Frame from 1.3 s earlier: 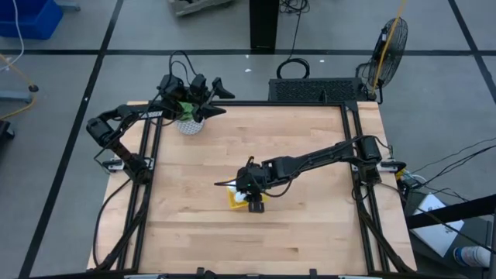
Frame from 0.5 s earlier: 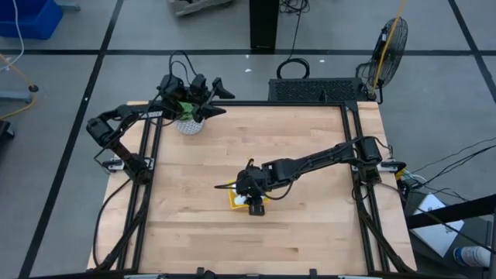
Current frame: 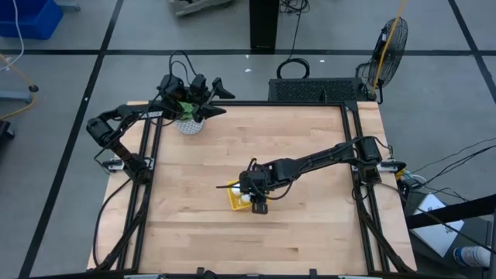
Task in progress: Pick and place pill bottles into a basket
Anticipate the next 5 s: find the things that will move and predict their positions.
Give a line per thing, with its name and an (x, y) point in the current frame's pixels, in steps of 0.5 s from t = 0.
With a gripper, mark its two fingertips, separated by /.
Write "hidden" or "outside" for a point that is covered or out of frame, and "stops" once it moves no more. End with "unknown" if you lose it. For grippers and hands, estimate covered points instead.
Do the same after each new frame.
yellow basket: (247, 194) (248, 195) (249, 195) (250, 196) (250, 197) (250, 197) (250, 198) (250, 200) (250, 202) stops
white pill bottle: (236, 189) (237, 191) (237, 193) (237, 195) (237, 195) (237, 195) (238, 196) (238, 199) (239, 201) stops
white pill bottle: (246, 198) (246, 200) (246, 202) (246, 204) (246, 205) (246, 205) (246, 206) (246, 208) (247, 210) stops
robot's right gripper: (251, 198)/(251, 191) (251, 201)/(251, 194) (251, 203)/(251, 196) (249, 207)/(248, 198) (249, 209)/(248, 198) (251, 205)/(250, 195) (250, 208)/(249, 198) (253, 211)/(252, 201) (253, 211)/(253, 204) (252, 212)/(252, 209) (252, 215)/(250, 206)

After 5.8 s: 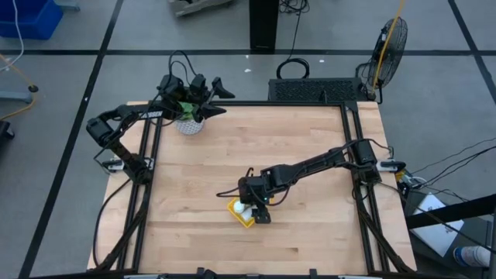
yellow basket: (250, 205) (249, 205) (247, 204) (245, 202) stops
white pill bottle: (239, 207) (238, 206) (237, 205) (235, 203) (233, 201) (232, 200) (230, 201) (229, 201) (231, 204) stops
white pill bottle: (249, 213) (248, 213) (246, 212) (244, 210) (242, 209) (241, 208) (241, 207) (240, 207) (244, 208) stops
robot's right gripper: (254, 218)/(253, 207) (255, 219)/(254, 209) (254, 210)/(253, 200) (251, 203)/(251, 193) (251, 200)/(251, 198) (250, 207)/(249, 199) (250, 208)/(248, 196) (254, 208)/(253, 197) (245, 206)/(244, 195) (240, 205)/(239, 194) (238, 172)/(238, 158)

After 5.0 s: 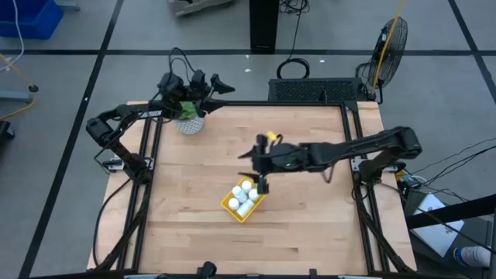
robot's left gripper: (235, 91)/(229, 103) (237, 90)/(240, 104) (220, 134)/(220, 151) (230, 180)/(226, 198) (247, 198)/(244, 216) (254, 194)/(262, 208) (243, 196)/(252, 211) (242, 195)/(250, 210) (241, 197)/(249, 212) stops
robot's right gripper: (238, 172)/(238, 158) (261, 143)/(265, 129) (282, 111)/(290, 99) (282, 113)/(290, 100) (284, 116)/(291, 104) (284, 117)/(292, 105) stops

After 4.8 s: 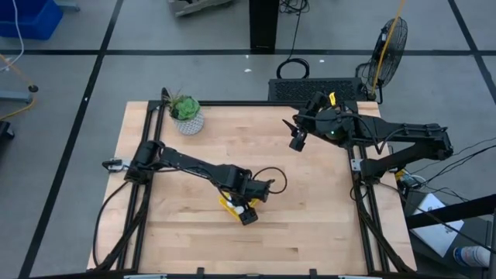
robot's left gripper: (242, 200)/(249, 216) (244, 201)/(249, 213) (247, 198)/(249, 204) (245, 198)/(247, 204) (245, 199)/(247, 205) (243, 198)/(245, 204) (244, 203)/(246, 209) (244, 201)/(247, 211) (240, 200)/(245, 211) (239, 203)/(243, 213) (239, 209)/(241, 216)

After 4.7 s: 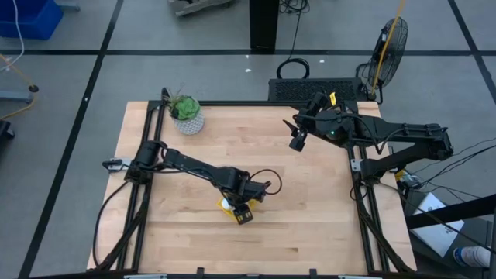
yellow basket: (239, 199) (240, 201) (241, 201) (240, 201) (240, 201) (239, 201) (240, 200) (244, 202) (246, 203) (248, 204) (250, 206)
white pill bottle: hidden hidden (249, 204) (248, 204) hidden hidden hidden hidden hidden (260, 205) (262, 205)
robot's left gripper: (237, 205)/(241, 213) (240, 207)/(243, 216) (240, 206)/(243, 216) (239, 206)/(242, 215) (238, 204)/(241, 213) (239, 203)/(243, 215) (236, 205)/(240, 217) (239, 214)/(242, 220) (240, 213)/(242, 219) (242, 212)/(243, 217) (245, 214)/(245, 214)
robot's right gripper: (283, 120)/(290, 107) (283, 119)/(290, 107) (283, 119)/(290, 107) (283, 119)/(290, 107) (283, 119)/(290, 107) (283, 119)/(290, 107) (283, 119)/(290, 107) (282, 119)/(289, 106) (280, 138)/(285, 125) (280, 146)/(283, 135) (283, 143)/(287, 131)

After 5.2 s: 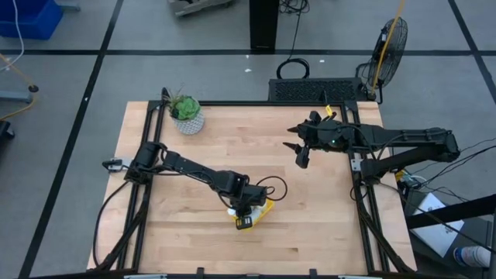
white pill bottle: hidden hidden hidden hidden hidden hidden hidden (238, 196) (238, 196) (236, 200) (234, 206)
white pill bottle: (262, 205) (261, 204) (258, 201) (257, 200) hidden hidden (255, 195) hidden hidden hidden hidden
robot's left gripper: (245, 213)/(245, 214) (245, 213)/(245, 216) (243, 207)/(243, 211) (240, 206)/(241, 210) (245, 201)/(246, 205) (253, 202)/(253, 206) (248, 207)/(250, 210) (267, 214)/(271, 219) (279, 215)/(282, 223) (246, 198)/(252, 205) (244, 200)/(253, 207)

